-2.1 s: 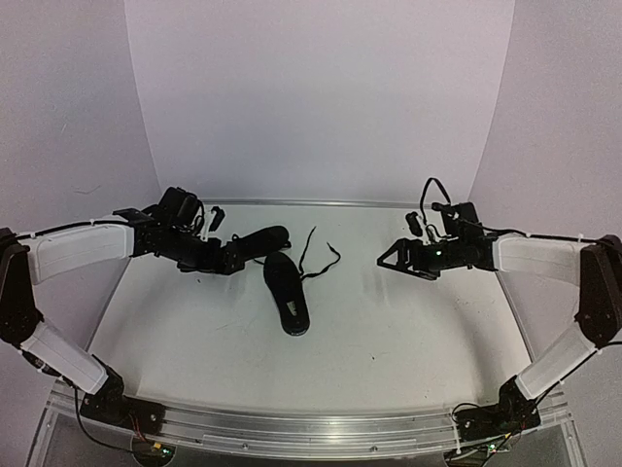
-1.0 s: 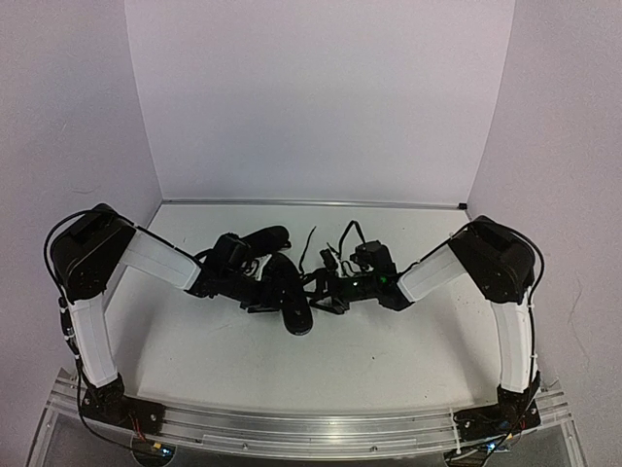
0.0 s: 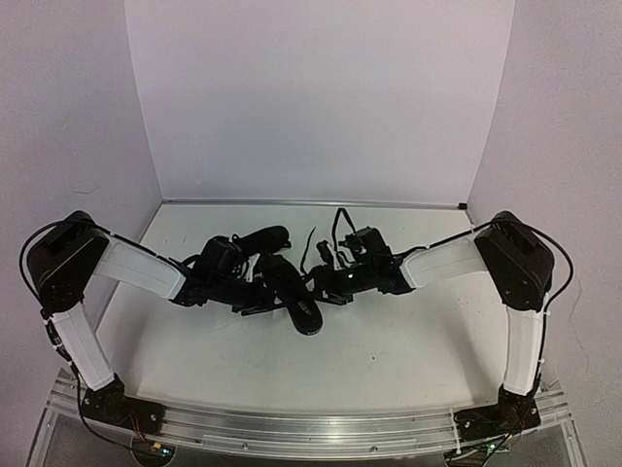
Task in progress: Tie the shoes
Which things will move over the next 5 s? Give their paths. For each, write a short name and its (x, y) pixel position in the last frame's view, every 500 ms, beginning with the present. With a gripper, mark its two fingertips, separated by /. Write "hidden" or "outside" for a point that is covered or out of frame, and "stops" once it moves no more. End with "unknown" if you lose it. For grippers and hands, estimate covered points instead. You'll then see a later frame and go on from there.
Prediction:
black canvas shoe: (293, 294) (295, 296) (312, 307) (320, 314) stops
black shoelace end: (322, 269) (323, 270) (332, 277) (339, 277) (339, 277) (339, 277) (341, 277) (338, 253) (345, 267) (361, 320) (361, 319)
black shoelace end: (304, 260) (305, 261) (313, 269) (323, 273) stops
left gripper: (289, 305)/(275, 283) (280, 297)/(272, 285) (287, 299)/(280, 292) (297, 297)/(295, 293) (293, 274)/(292, 270) (297, 255)/(296, 250) (294, 251)/(292, 246) (277, 240)/(275, 235) (281, 235)/(279, 230) (309, 243)/(308, 239) (319, 261)/(321, 255)
right gripper: (310, 297)/(302, 278) (313, 301)/(304, 284) (329, 316)/(321, 305) (334, 327)/(329, 317) (360, 277)/(355, 271) (338, 277)/(334, 266) (338, 276)/(335, 267) (340, 232)/(339, 227) (355, 240)/(355, 236) (379, 305)/(379, 301) (378, 303)/(378, 299)

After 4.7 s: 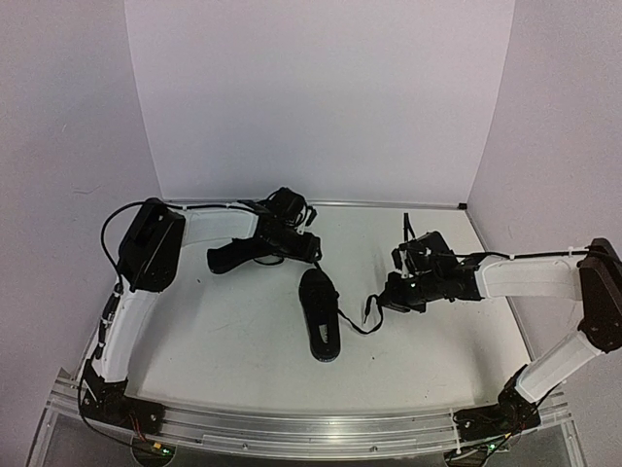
black shoelace end: (361, 318) (361, 319) (362, 319) (364, 317) (366, 312) (338, 267) (295, 280) (278, 308) (279, 314) stops
black shoelace end: (322, 273) (324, 273) (328, 275) (334, 264) (307, 248) (275, 279) (268, 295) (269, 299) stops
left gripper: (320, 260)/(320, 254) (319, 262)/(322, 256) (325, 268)/(329, 264) (341, 239)/(343, 236) (311, 201)/(311, 198) (263, 241)/(263, 238) (244, 268)/(244, 265) (247, 282)/(247, 279) (252, 291)/(252, 288) (255, 292)/(255, 289) (257, 294)/(257, 291)
right gripper: (378, 302)/(378, 298) (379, 304)/(379, 300) (379, 305)/(379, 301) (381, 300)/(381, 296) (383, 292)/(383, 288) (341, 242)/(341, 238) (282, 264)/(282, 260) (275, 274)/(274, 270) (300, 284)/(297, 280) (306, 300)/(304, 296) (310, 300)/(308, 296)

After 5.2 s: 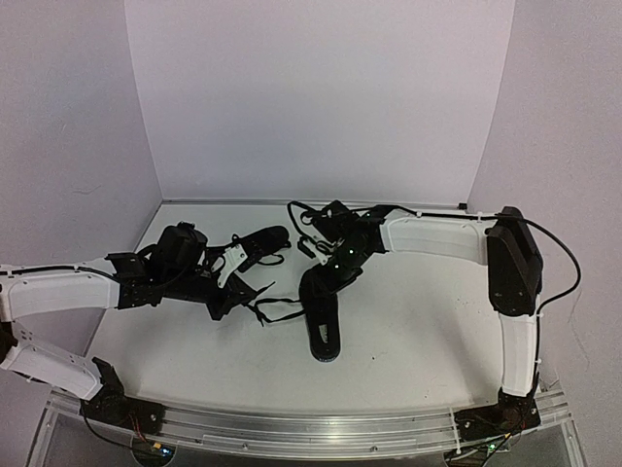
black shoelace end: (280, 314) (281, 314) (282, 315) (284, 315) (285, 316) (286, 317) (288, 322) (291, 329) stops
black shoelace end: (274, 300) (275, 300) (278, 299) (285, 299) (291, 303) (297, 308) (302, 315) (305, 322) stops
left gripper: (259, 295)/(259, 292) (260, 296)/(260, 293) (267, 294)/(267, 291) (280, 290)/(280, 287) (292, 295)/(292, 292) (305, 303)/(305, 300) (316, 309)/(316, 306) (323, 311)/(323, 308) (328, 310)/(328, 307) stops
right gripper: (314, 298)/(311, 294) (320, 298)/(317, 295) (325, 301)/(322, 297) (330, 304)/(326, 300) (329, 304)/(326, 300) (327, 303)/(324, 299) (326, 303)/(324, 299) (328, 300)/(327, 296) (343, 290)/(341, 285) (338, 310)/(336, 306) (338, 314)/(336, 310)

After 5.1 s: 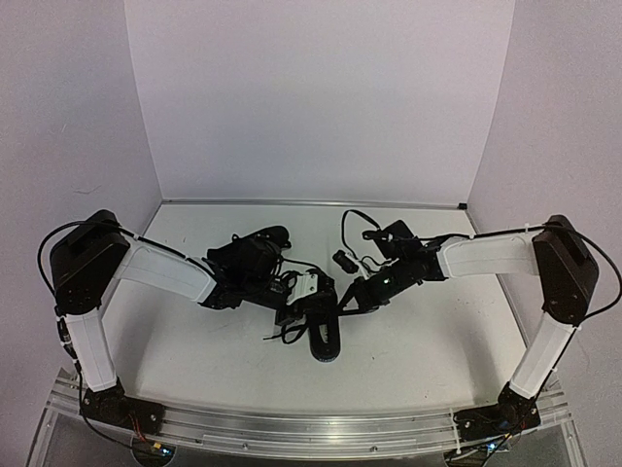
black shoelace end: (291, 330) (292, 329) (292, 329) (291, 329) (290, 327) (289, 315) (271, 291) (261, 289) (256, 296) (254, 302) (260, 311)
black shoelace end: (309, 321) (310, 320) (311, 319) (311, 319) (315, 317) (328, 309) (368, 299) (387, 301) (392, 310) (396, 317) (391, 322)
left gripper: (328, 310)/(328, 307) (307, 307)/(306, 300) (295, 316)/(293, 310) (288, 330)/(286, 325) (281, 338)/(280, 333) (273, 316)/(273, 313) (243, 282)/(243, 279) (221, 280)/(221, 278) (208, 289)/(208, 287) (203, 300)/(203, 297) (224, 314)/(225, 309)
right gripper: (338, 314)/(336, 310) (338, 308)/(338, 306) (340, 308)/(340, 305) (342, 308)/(342, 305) (347, 307)/(347, 304) (367, 303)/(367, 300) (412, 294)/(412, 290) (437, 301)/(437, 297) (450, 313)/(450, 309) (457, 324)/(457, 320) (443, 328)/(442, 324)

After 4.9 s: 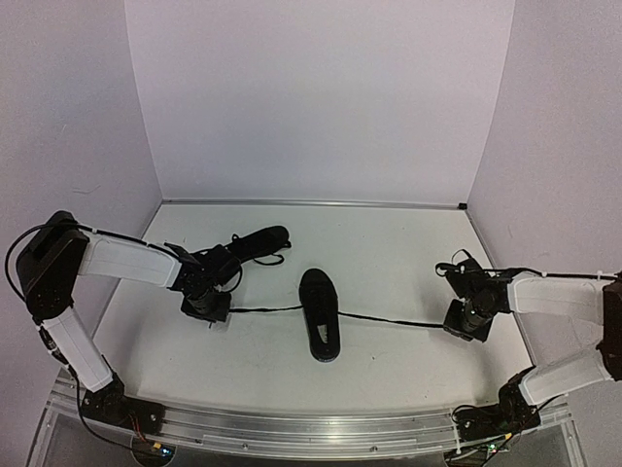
black shoelace end: (393, 321) (384, 325) (378, 319) stops
left gripper: (223, 312)/(223, 309) (233, 320)/(239, 301) (213, 278)/(218, 261) (227, 287)/(238, 275) (262, 313)/(269, 302) (288, 325)/(284, 312) (293, 325)/(291, 312) (296, 323)/(294, 311) (298, 321)/(296, 310) (299, 316)/(298, 310) (301, 312)/(301, 309)
right gripper: (445, 329)/(445, 325) (429, 319)/(424, 312) (445, 280)/(434, 266) (437, 285)/(423, 273) (418, 283)/(409, 276) (407, 279)/(404, 275) (404, 282)/(403, 277) (404, 285)/(403, 280) stops

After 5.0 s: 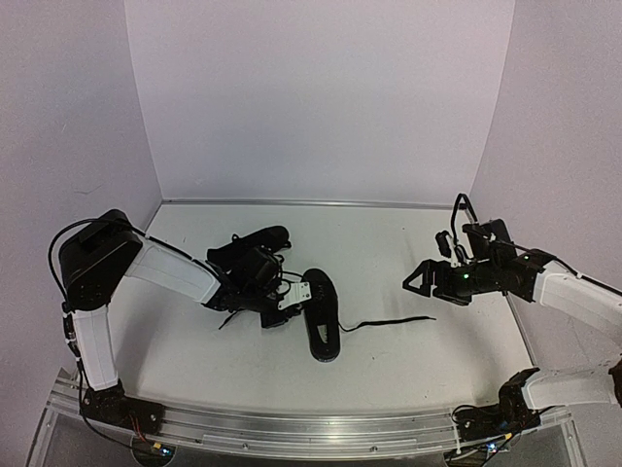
black shoelace end: (264, 311) (265, 311) (271, 311) (281, 313) (285, 315) (289, 317) (294, 320) stops
black shoelace end: (378, 322) (378, 322) (378, 322) (378, 322) (378, 322) (376, 319) (368, 314) (364, 312) (354, 295) (330, 287) (301, 281)
left gripper: (301, 312)/(301, 309) (300, 308)/(300, 305) (302, 304)/(302, 301) (308, 303)/(308, 300) (314, 305)/(314, 302) (319, 311)/(319, 308) (326, 313)/(326, 310) (327, 314)/(327, 311) (331, 315)/(331, 312) (331, 320)/(331, 317) (329, 326)/(329, 323)
right gripper: (403, 288)/(402, 283) (403, 288)/(402, 283) (404, 293)/(403, 288) (406, 304)/(405, 299) (410, 321)/(408, 314) (399, 311)/(396, 306) (389, 298)/(385, 294) (381, 296)/(378, 292) (356, 264)/(355, 260) (318, 255)/(318, 251) (275, 252)/(274, 248)

